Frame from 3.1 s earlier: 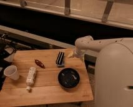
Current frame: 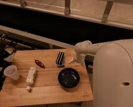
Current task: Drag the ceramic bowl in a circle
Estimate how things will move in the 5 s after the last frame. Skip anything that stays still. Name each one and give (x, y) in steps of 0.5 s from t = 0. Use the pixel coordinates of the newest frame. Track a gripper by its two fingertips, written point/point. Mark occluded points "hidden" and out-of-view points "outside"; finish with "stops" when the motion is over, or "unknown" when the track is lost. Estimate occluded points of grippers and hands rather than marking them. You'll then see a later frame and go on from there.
black ceramic bowl: (69, 78) (69, 78) (69, 78) (69, 78) (69, 78) (67, 77) (66, 77) (65, 76) (64, 75) (62, 74) (61, 73)
robot's right gripper: (69, 64)/(83, 66) (69, 65)/(83, 68) (69, 66)/(82, 68) (70, 67)/(84, 69) (71, 71)/(85, 71) (70, 75)/(84, 73) (68, 73)/(78, 71) (70, 72)/(73, 71) (66, 70)/(70, 69) (63, 70)/(73, 68) (61, 70)/(73, 67)

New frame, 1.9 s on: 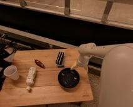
black ceramic bowl: (69, 78) (68, 78) (66, 77) (65, 76) (64, 75) (63, 74) (61, 73) (60, 73) (59, 72) (58, 71) (57, 71)
robot's right gripper: (72, 70)/(86, 71) (70, 75)/(84, 73) (68, 74)/(80, 72) (70, 72)/(74, 71) (67, 71)/(71, 70) (64, 70)/(72, 69) (62, 70)/(73, 67) (60, 70)/(73, 66) (62, 69)/(71, 67) (66, 68)/(69, 68) (67, 68)/(68, 68)

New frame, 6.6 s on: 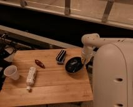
black ceramic bowl: (74, 65) (72, 63) (69, 61) (66, 65) (67, 70) (68, 69) (68, 67) (67, 66) (62, 66) (59, 68) (59, 68)
black and grey scrub brush: (61, 57) (60, 57) (59, 57) stops
robot's right gripper: (84, 63)/(85, 63) (84, 59)/(85, 59) (79, 60)/(80, 60) (75, 66)/(75, 67) (77, 69)/(78, 69) (82, 68)/(83, 68) (81, 64)/(81, 64) (75, 63)/(76, 63) (71, 63)/(72, 63) (67, 65)/(69, 64) (63, 65)/(71, 64)

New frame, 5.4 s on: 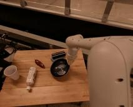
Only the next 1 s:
black ceramic bowl: (60, 68) (64, 68) (64, 68)
robot's right gripper: (66, 65)/(72, 64) (80, 61)/(80, 61) (77, 61)/(79, 61)

